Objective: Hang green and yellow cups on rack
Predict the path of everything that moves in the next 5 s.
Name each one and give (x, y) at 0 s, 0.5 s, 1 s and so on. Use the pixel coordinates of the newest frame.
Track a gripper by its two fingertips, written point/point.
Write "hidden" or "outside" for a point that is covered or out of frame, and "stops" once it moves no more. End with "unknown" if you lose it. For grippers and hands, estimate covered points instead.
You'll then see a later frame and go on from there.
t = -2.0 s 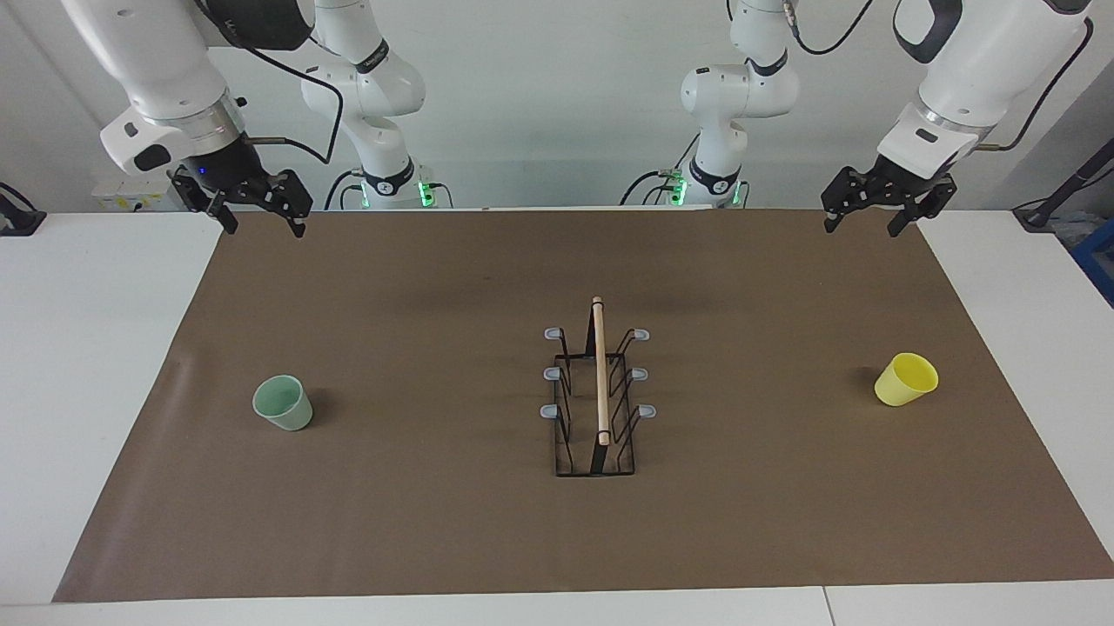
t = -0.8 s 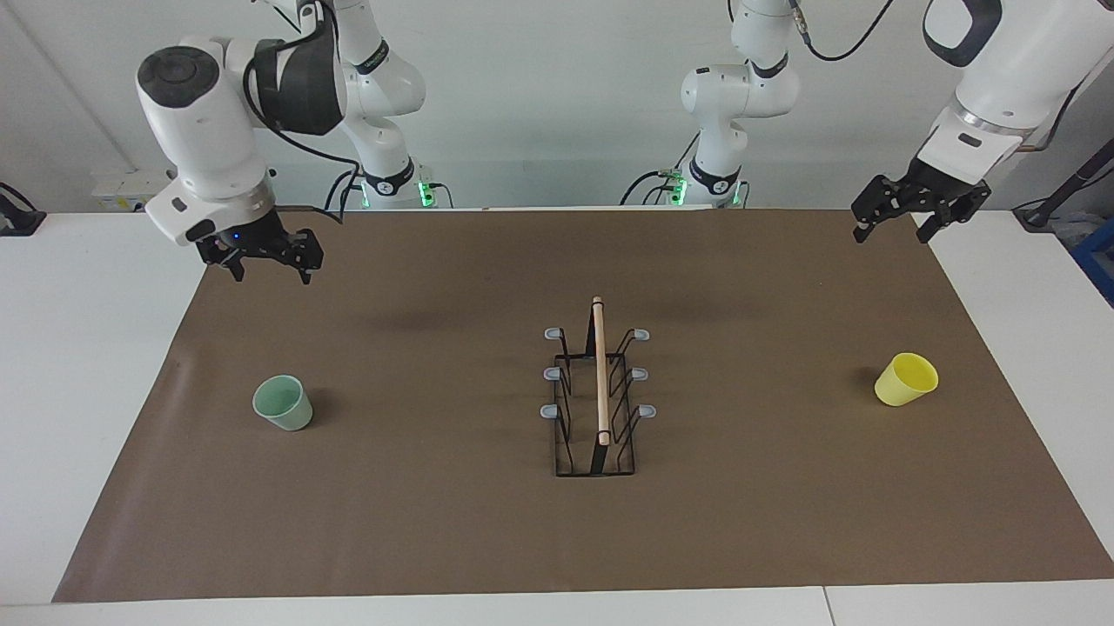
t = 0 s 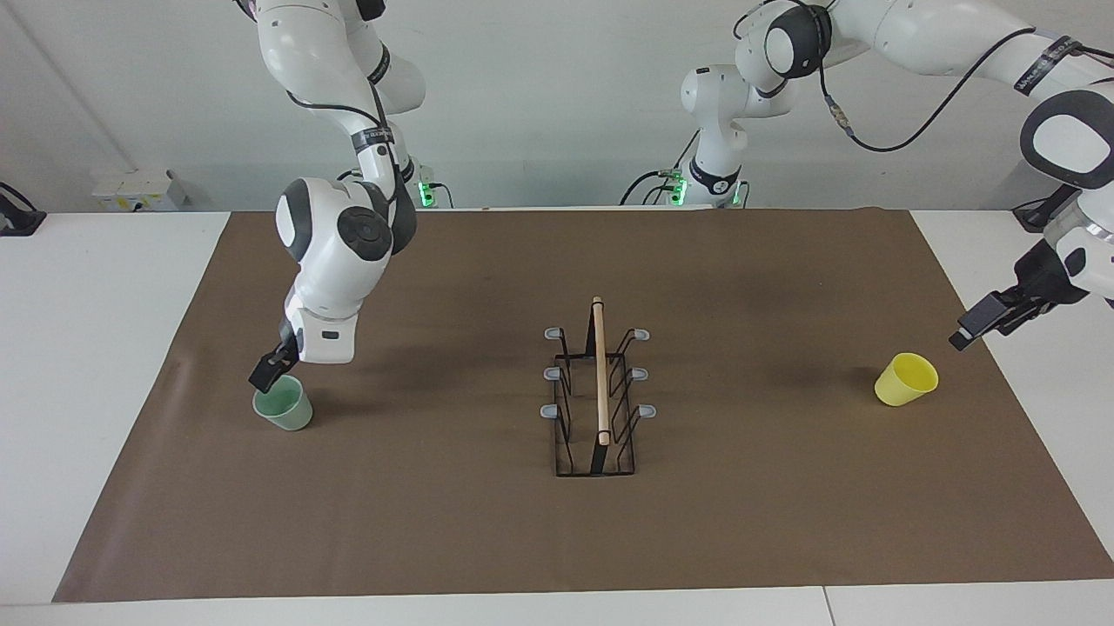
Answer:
green cup: (284, 402) (284, 402) (284, 402) (284, 402) (282, 402) (277, 402) (273, 406) (263, 388) (281, 346) (327, 335) (375, 330)
yellow cup: (905, 379) (905, 379) (905, 379) (905, 379) (905, 379) (905, 379) (905, 379) (905, 381) (910, 382) (942, 368) (955, 349)
robot's left gripper: (959, 343)/(1001, 329) (981, 370)/(1005, 346) (991, 393)/(984, 357) (993, 409)/(963, 368) (966, 399)/(927, 362) (953, 392)/(911, 358) (931, 404)/(887, 372) (918, 411)/(875, 381) (914, 409)/(882, 387) (948, 405)/(910, 382) (966, 382)/(928, 359)
robot's right gripper: (261, 387)/(301, 355) (305, 408)/(310, 365) (310, 421)/(307, 378) (304, 427)/(302, 384) (291, 431)/(289, 389) (278, 439)/(276, 397) (272, 437)/(272, 406) (263, 418)/(272, 387) (273, 373)/(290, 343) (315, 356)/(338, 327) (366, 355)/(391, 325)

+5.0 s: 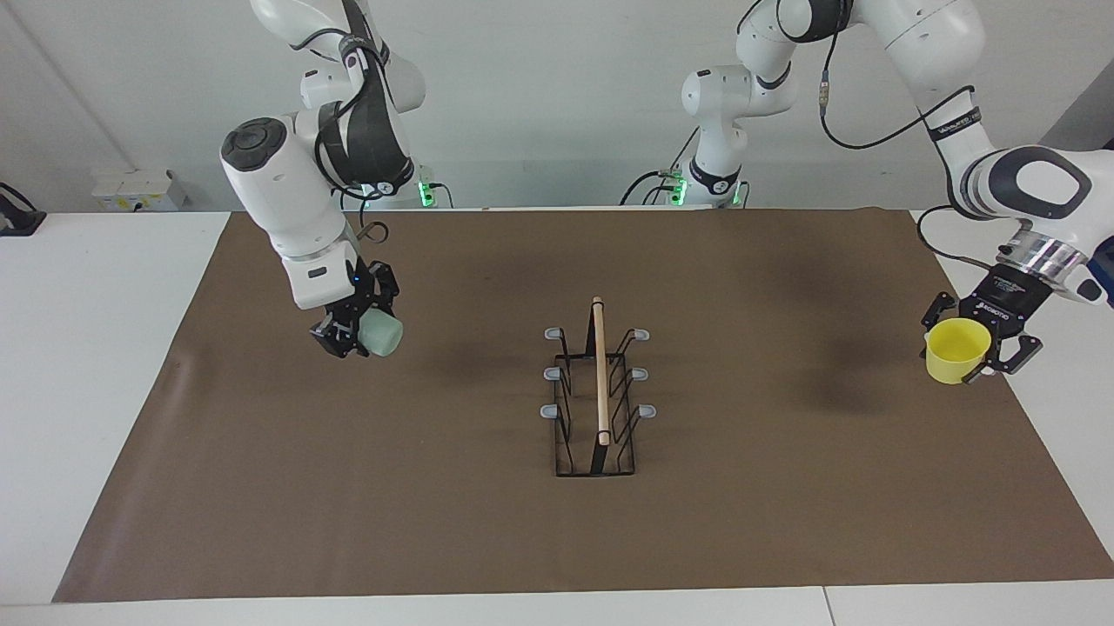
green cup: (374, 330) (406, 311) (426, 306) (455, 302) (492, 298) (531, 302) (549, 301) (556, 311) (555, 322) (554, 332) (557, 338)
yellow cup: (956, 349) (943, 337) (896, 314) (855, 300) (801, 304) (769, 320) (726, 316) (694, 309) (687, 307) (683, 307) (672, 323)
robot's left gripper: (967, 382)/(928, 359) (959, 370)/(926, 346) (912, 350)/(896, 326) (868, 331)/(866, 310) (807, 338)/(815, 318) (779, 344)/(798, 328) (729, 339)/(759, 327) (686, 327)/(718, 317) (684, 323)/(715, 313) (687, 324)/(716, 313) (670, 339)/(698, 328)
robot's right gripper: (365, 355)/(390, 325) (407, 339)/(432, 305) (427, 336)/(453, 301) (449, 331)/(475, 295) (498, 324)/(524, 290) (536, 328)/(560, 295) (554, 326)/(578, 293) (559, 337)/(581, 304) (558, 341)/(581, 309) (556, 355)/(578, 324) (554, 358)/(579, 324)

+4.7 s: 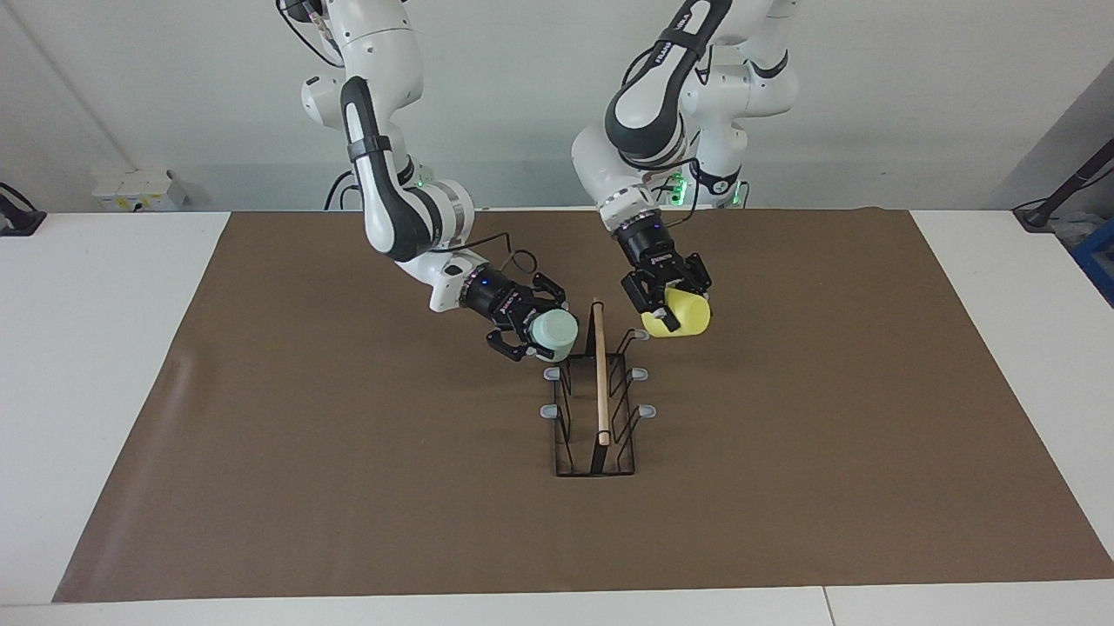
yellow cup: (677, 313) (667, 331) (646, 331) (635, 343) stops
robot's left gripper: (680, 331)/(708, 320) (670, 347)/(699, 336) (646, 346)/(675, 337) (641, 342)/(676, 331) (632, 336)/(674, 324) (635, 335)/(678, 318) (676, 354)/(725, 330) (738, 351)/(795, 330) (810, 290)/(875, 287) (833, 253)/(899, 259) (834, 238)/(898, 247)
robot's right gripper: (555, 356)/(578, 325) (548, 361)/(579, 318) (540, 362)/(573, 319) (500, 368)/(537, 325) (450, 375)/(490, 331) (403, 383)/(443, 337) (369, 382)/(411, 337) (318, 377)/(369, 338) (266, 373)/(326, 344) (229, 343)/(295, 322) (231, 284)/(303, 276)

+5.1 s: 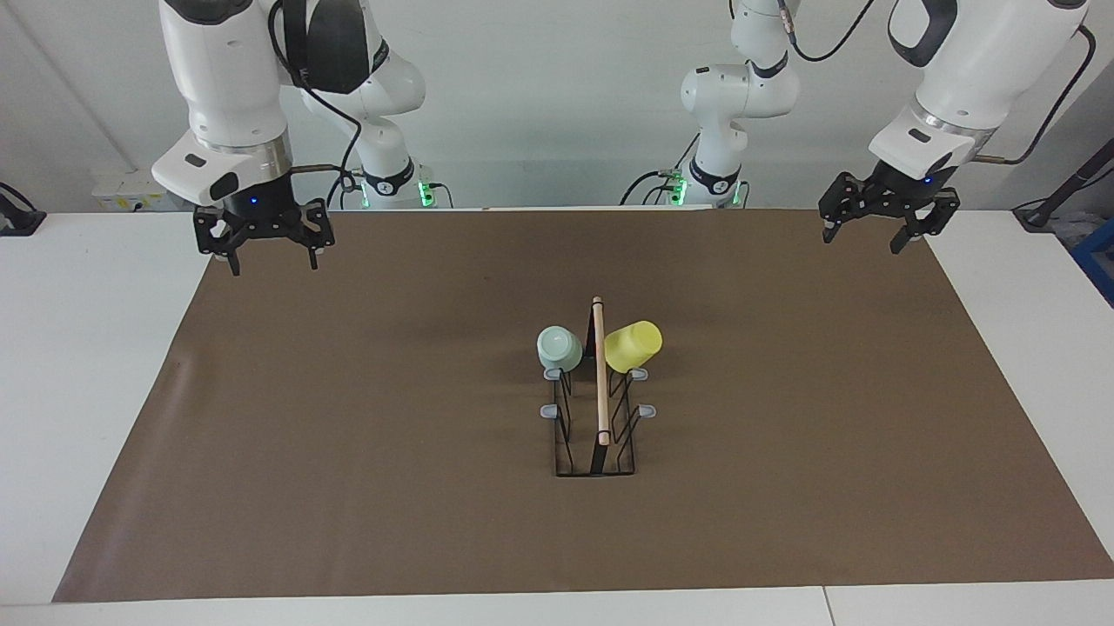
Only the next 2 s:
robot's right gripper: (241, 268)/(312, 263) (256, 224)/(321, 224) (245, 225)/(308, 226) (244, 234)/(307, 233) (273, 237)/(335, 235)

